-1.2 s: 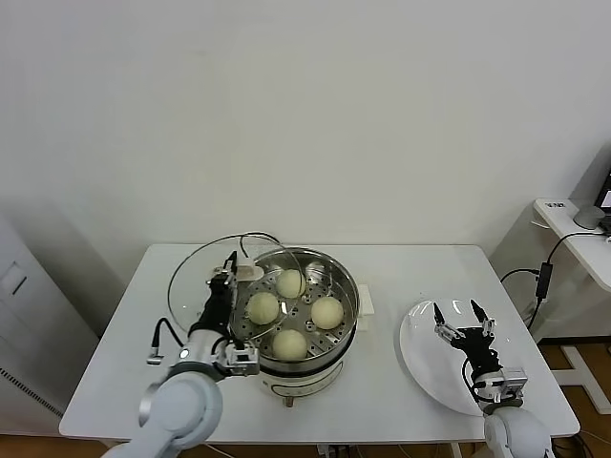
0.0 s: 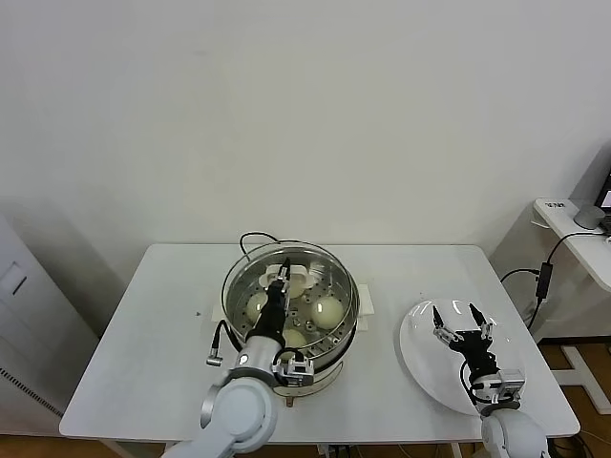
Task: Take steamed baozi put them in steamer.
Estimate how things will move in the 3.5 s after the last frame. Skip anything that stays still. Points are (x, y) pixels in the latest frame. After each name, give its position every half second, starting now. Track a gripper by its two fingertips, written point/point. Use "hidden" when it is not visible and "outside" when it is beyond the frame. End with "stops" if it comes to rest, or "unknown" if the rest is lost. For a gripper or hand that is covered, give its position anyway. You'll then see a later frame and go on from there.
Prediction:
robot's left gripper: (285, 259)/(285, 261) (292, 267)/(292, 269) (292, 271)/(292, 273) (284, 272)/(286, 281) (285, 259)/(302, 292) (165, 233)/(207, 247) (134, 279)/(171, 283) (128, 307)/(164, 308)
robot's right gripper: (474, 307)/(439, 307) (474, 307)/(439, 308) (475, 308)/(440, 309) (476, 310)/(441, 310) (478, 311)/(443, 310) (484, 313)/(449, 311) (487, 319)/(451, 317) (485, 325)/(449, 324)

